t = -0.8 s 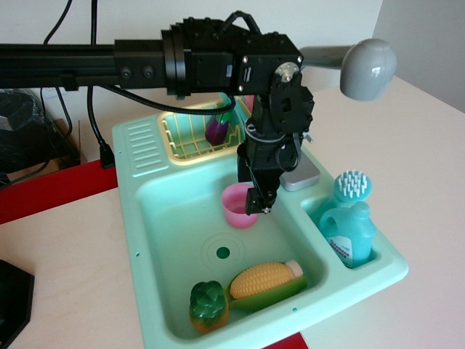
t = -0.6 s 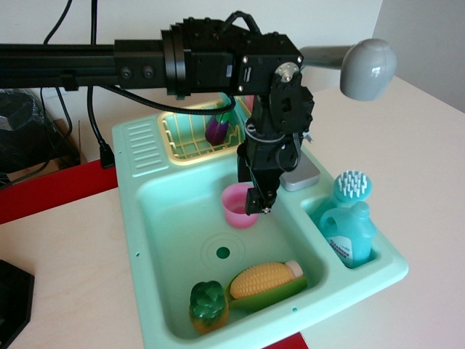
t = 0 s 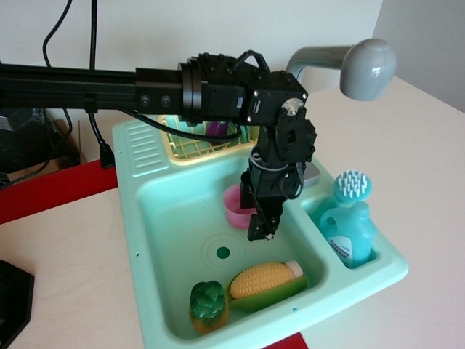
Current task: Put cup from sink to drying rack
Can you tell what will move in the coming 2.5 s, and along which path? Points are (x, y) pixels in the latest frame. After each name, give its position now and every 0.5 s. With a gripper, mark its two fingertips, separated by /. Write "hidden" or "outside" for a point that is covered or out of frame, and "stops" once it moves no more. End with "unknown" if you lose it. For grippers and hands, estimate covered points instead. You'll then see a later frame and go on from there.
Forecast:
pink plastic cup: (242, 206) (242, 208) (233, 213) (224, 215) (209, 134) (200, 105)
black robot gripper: (253, 238)/(245, 207) (245, 252)/(239, 217) (235, 247)/(230, 227) (224, 241)/(221, 233) (214, 158)/(210, 149) (207, 126)/(203, 117)

